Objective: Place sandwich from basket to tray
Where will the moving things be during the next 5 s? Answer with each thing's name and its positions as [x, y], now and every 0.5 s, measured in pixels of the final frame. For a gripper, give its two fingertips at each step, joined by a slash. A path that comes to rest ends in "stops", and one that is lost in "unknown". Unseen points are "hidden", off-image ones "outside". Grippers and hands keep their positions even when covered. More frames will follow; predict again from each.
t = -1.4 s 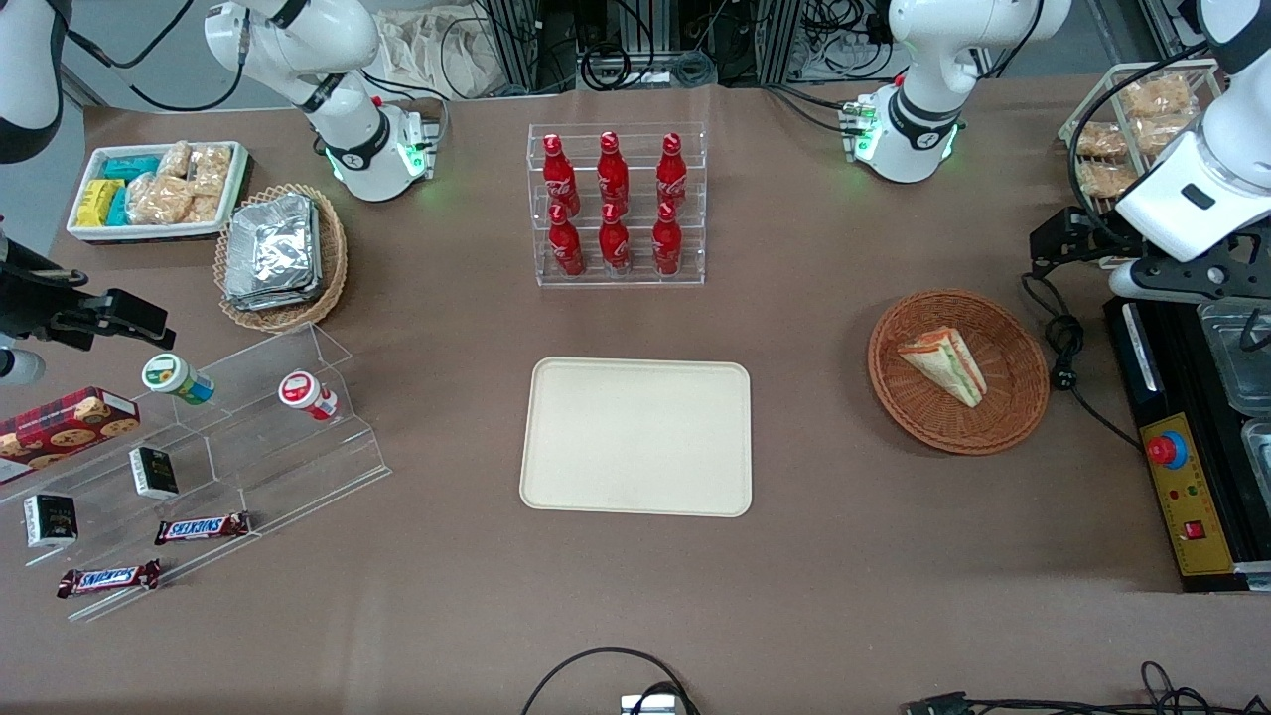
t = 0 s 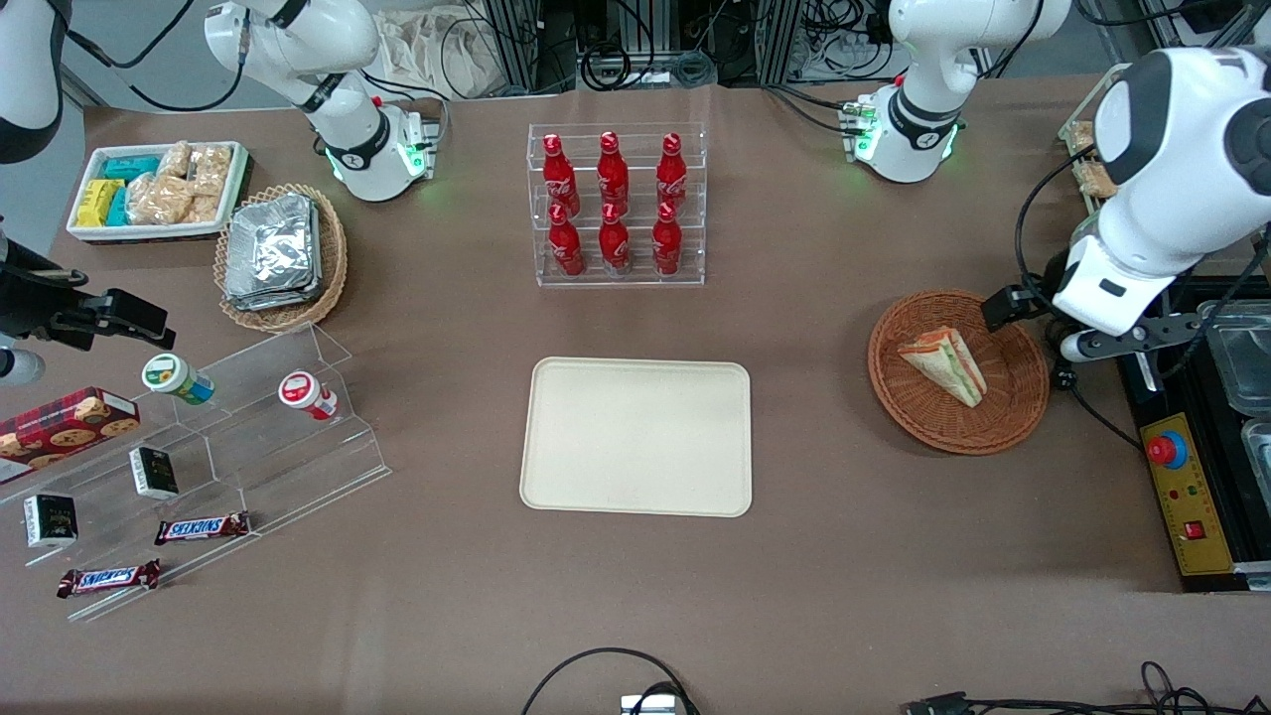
wrapped triangular sandwich: [947, 365] [947, 365] [947, 365] [947, 365] [947, 366] [945, 371] [947, 368] [937, 361] [898, 359] [849, 360] [784, 390]
gripper: [991, 326]/[1058, 312] [961, 348]/[1014, 326] [942, 358]/[987, 334] [933, 368]/[973, 342] [925, 374]/[961, 349] [933, 370]/[948, 360] [941, 359]/[953, 353] [930, 344]/[946, 344] [889, 338]/[906, 342] [841, 335]/[857, 340] [773, 362]/[789, 368]

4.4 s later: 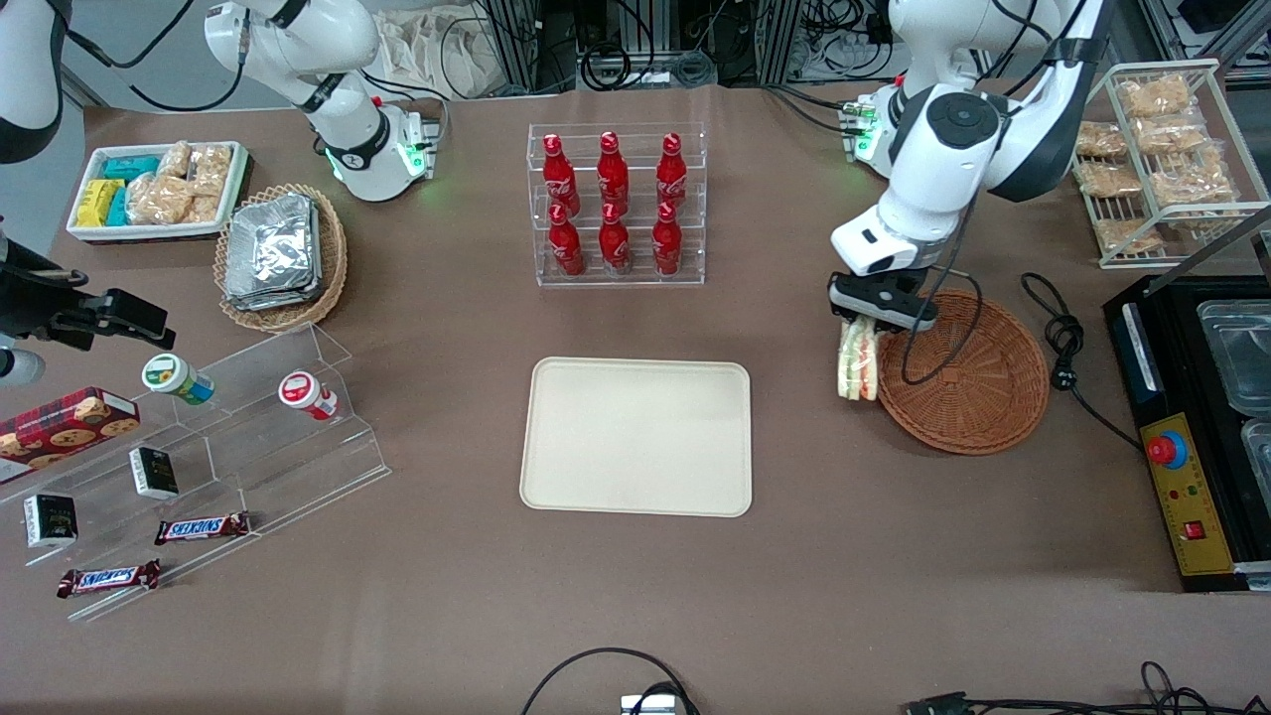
wrapped triangular sandwich: [858, 355] [793, 386] [739, 414] [713, 431] stops
gripper: [850, 335]/[866, 340] [782, 357]/[798, 363] [734, 393]/[750, 399] [703, 410]/[719, 415] [700, 414]/[717, 419] [700, 415]/[719, 421] [686, 409]/[736, 423] [688, 418]/[743, 428] [737, 433]/[796, 435] [848, 429]/[915, 419] [912, 421]/[982, 404]

